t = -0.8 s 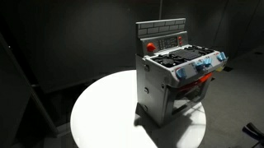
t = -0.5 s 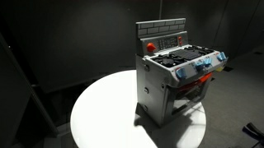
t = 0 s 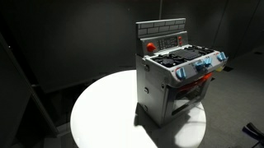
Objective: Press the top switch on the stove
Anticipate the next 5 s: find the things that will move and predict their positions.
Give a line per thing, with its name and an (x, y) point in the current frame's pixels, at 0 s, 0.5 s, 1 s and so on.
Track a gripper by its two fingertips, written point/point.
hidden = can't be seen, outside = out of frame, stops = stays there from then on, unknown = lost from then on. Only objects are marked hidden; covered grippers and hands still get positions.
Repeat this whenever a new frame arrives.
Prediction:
black two-finger gripper: outside (244, 37)/(261, 36) (229, 34)/(246, 33) (213, 32)/(231, 29) (197, 29)/(215, 25) (196, 31)/(214, 27) (194, 31)/(212, 27) (190, 32)/(207, 29) (186, 35)/(202, 33) (183, 37)/(199, 35) (181, 38)/(197, 36)

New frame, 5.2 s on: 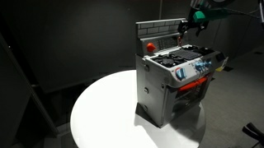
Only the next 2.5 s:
black two-finger gripper: (181, 38)/(197, 36) (182, 39)/(198, 36) (183, 39)/(199, 37) (185, 40)/(201, 37) (190, 41)/(206, 39) (195, 43)/(210, 40)

